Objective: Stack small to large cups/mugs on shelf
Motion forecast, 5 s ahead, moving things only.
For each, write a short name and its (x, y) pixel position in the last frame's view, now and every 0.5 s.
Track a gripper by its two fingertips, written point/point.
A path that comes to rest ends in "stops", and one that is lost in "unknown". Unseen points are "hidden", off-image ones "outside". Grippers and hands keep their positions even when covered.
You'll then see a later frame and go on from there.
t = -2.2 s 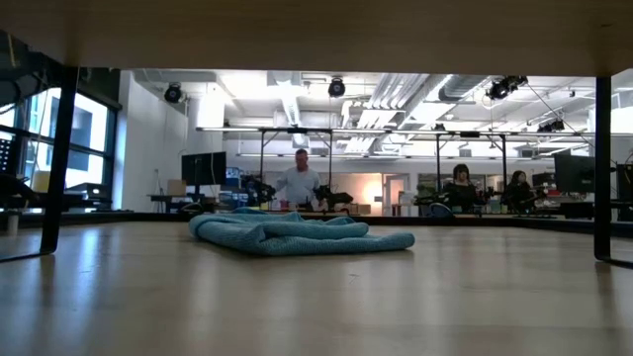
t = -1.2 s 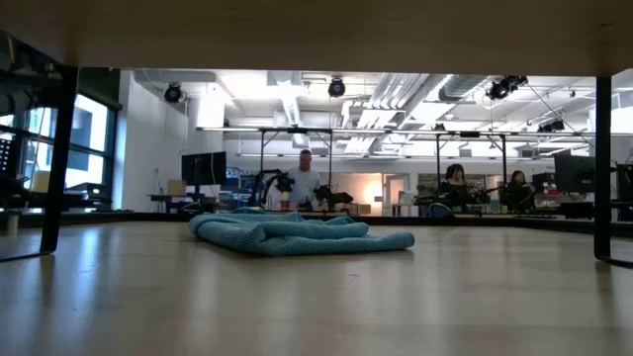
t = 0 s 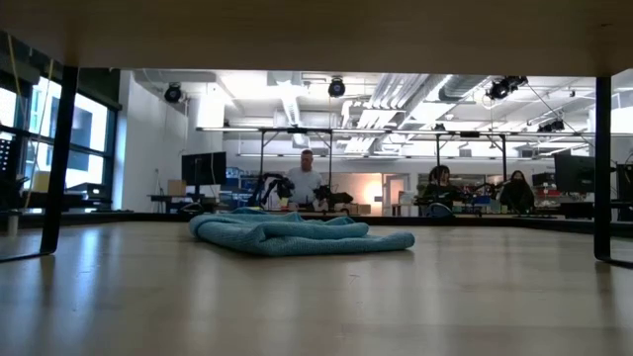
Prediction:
left gripper: outside outside outside outside outside outside outside (139, 40)/(173, 40) (139, 47)/(173, 47) (139, 60)/(173, 60) (139, 58)/(173, 58)

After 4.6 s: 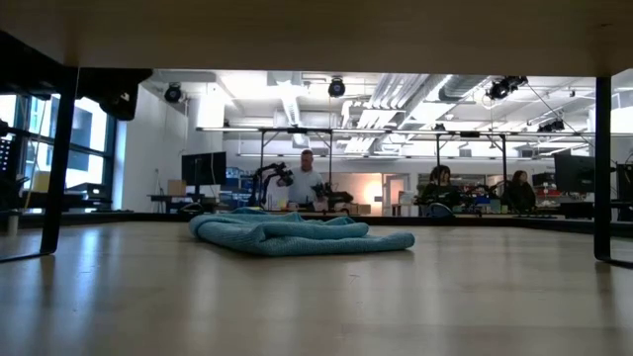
left gripper: (139, 62)/(173, 62) (139, 57)/(173, 57) (139, 51)/(173, 51) (139, 46)/(173, 46) (140, 48)/(174, 48) (143, 59)/(177, 59) stops

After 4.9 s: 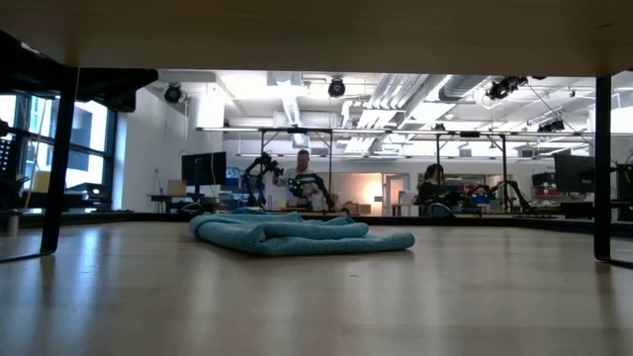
right gripper: outside outside outside outside outside (485, 42)/(519, 42) (485, 40)/(519, 40) (483, 57)/(517, 57) (481, 69)/(515, 69) stops

